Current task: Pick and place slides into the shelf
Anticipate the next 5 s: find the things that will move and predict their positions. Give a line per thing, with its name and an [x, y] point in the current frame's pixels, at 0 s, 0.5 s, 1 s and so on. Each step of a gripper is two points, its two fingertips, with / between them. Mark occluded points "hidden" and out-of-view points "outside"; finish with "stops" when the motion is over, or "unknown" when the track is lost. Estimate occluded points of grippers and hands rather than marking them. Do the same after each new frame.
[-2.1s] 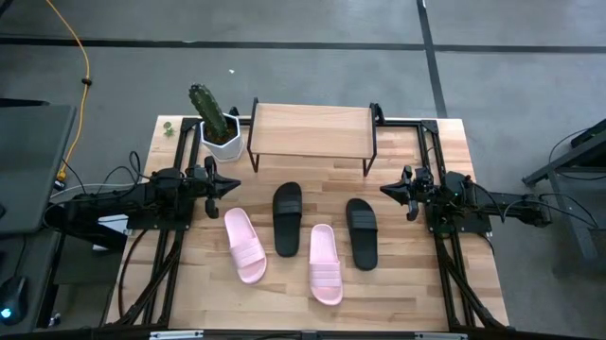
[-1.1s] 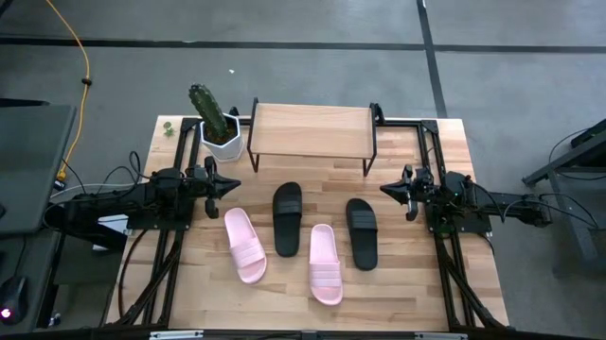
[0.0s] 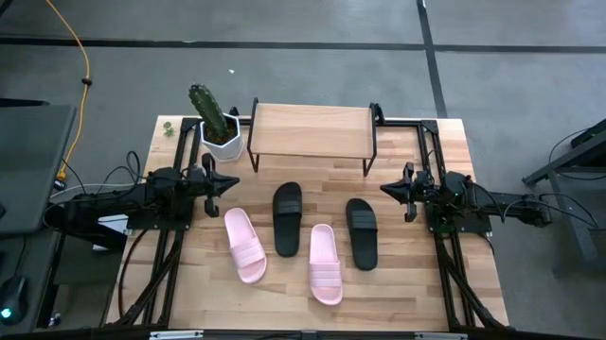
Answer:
robot's left gripper: [240, 180]/[240, 180] [234, 174]/[234, 174] [219, 169]/[219, 169] [206, 152]/[206, 152] [208, 134]/[208, 134] [217, 124]/[217, 124] [214, 142]/[214, 142] [214, 176]/[214, 176] [218, 231]/[218, 232] [221, 213]/[221, 213] [220, 212]/[220, 212]
robot's right gripper: [380, 187]/[380, 187] [382, 180]/[382, 180] [394, 174]/[394, 174] [417, 167]/[417, 167] [423, 152]/[423, 152] [408, 136]/[408, 136] [378, 147]/[378, 147] [365, 173]/[365, 173] [359, 190]/[359, 190] [341, 214]/[341, 214] [334, 239]/[334, 239]

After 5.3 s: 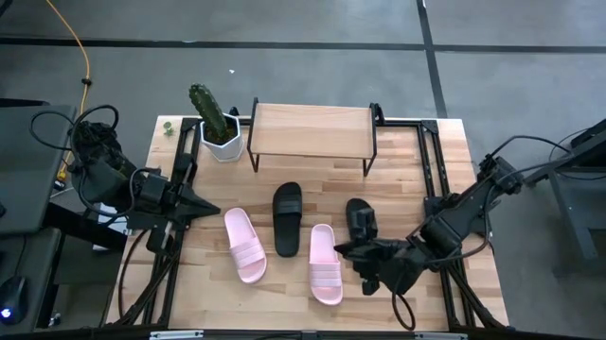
robot's right gripper: [335, 248]/[335, 248] [339, 250]/[339, 250] [333, 247]/[333, 247] [327, 253]/[327, 253] [329, 257]/[329, 257] [328, 257]/[326, 250] [328, 265]/[325, 254] [326, 277]/[323, 268] [326, 280]/[324, 274] [323, 274]/[322, 274] [321, 269]/[321, 269]

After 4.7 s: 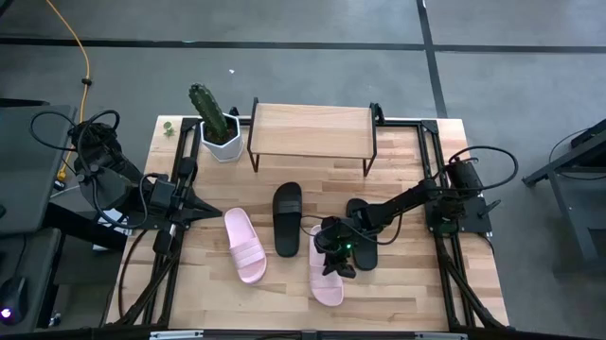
pink slide sandal: [326, 265] [324, 250] [322, 235] [326, 198] [324, 174] [316, 158] [305, 142] [289, 132] [286, 132] [284, 134] [283, 136]
robot's left gripper: [222, 215]/[222, 215] [223, 215]/[223, 215] [223, 216]/[223, 216] [236, 205]/[236, 205] [243, 182]/[244, 184] [255, 196]/[257, 200] [264, 169]/[264, 174] [267, 171]/[266, 175] [270, 174]/[269, 178] [272, 166]/[271, 170] [275, 167]/[274, 170]
robot's right gripper: [322, 273]/[322, 273] [320, 265]/[320, 265] [321, 245]/[321, 245] [325, 208]/[325, 208] [323, 182]/[323, 182] [324, 159]/[324, 159] [304, 151]/[304, 151] [287, 139]/[287, 139] [285, 140]/[285, 140] [284, 146]/[284, 146] [284, 148]/[284, 148]

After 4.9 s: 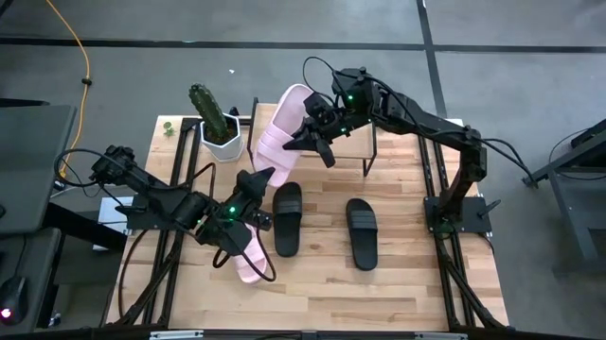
pink slide sandal: [283, 136] [283, 136] [278, 134] [272, 132] [266, 123] [270, 127] [276, 125] [277, 123] [274, 118] [269, 118] [265, 122]
robot's left gripper: [274, 166]/[273, 170] [275, 169]/[275, 170] [274, 167]/[274, 168] [271, 165]/[272, 166] [270, 153]/[270, 154] [274, 151]/[274, 152] [279, 146]/[279, 147] [282, 143]/[282, 144] [277, 136]/[278, 137] [273, 136]/[273, 137] [266, 142]/[266, 144]
robot's right gripper: [284, 148]/[284, 148] [284, 149]/[283, 148] [287, 142]/[286, 136] [299, 119]/[301, 108] [308, 126]/[310, 114] [309, 132]/[311, 120] [309, 132]/[311, 120] [312, 139]/[313, 128] stops

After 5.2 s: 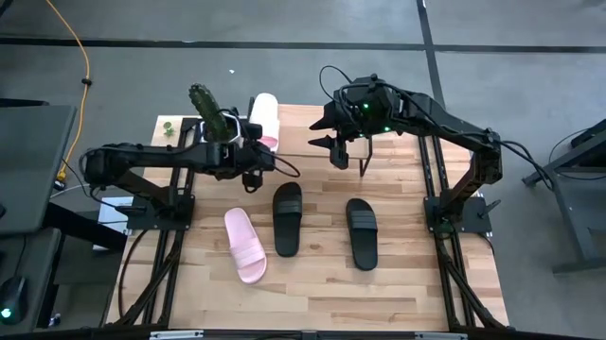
robot's left gripper: [265, 147]/[265, 149] [266, 147]/[266, 149] [264, 149]/[264, 152] [262, 147]/[263, 156] [261, 150]/[261, 160] [263, 155]/[264, 165] [259, 165]/[260, 176] [247, 159]/[249, 171] [242, 149]/[246, 161] [238, 147]/[243, 160] [224, 160]/[228, 172]
robot's right gripper: [309, 143]/[310, 131] [308, 143]/[310, 130] [309, 143]/[310, 130] [309, 143]/[310, 130] [309, 143]/[310, 130] [308, 145]/[310, 133] [305, 148]/[306, 135] [303, 166]/[302, 154] [292, 193]/[291, 180] [288, 209]/[286, 196] [294, 202]/[292, 190]

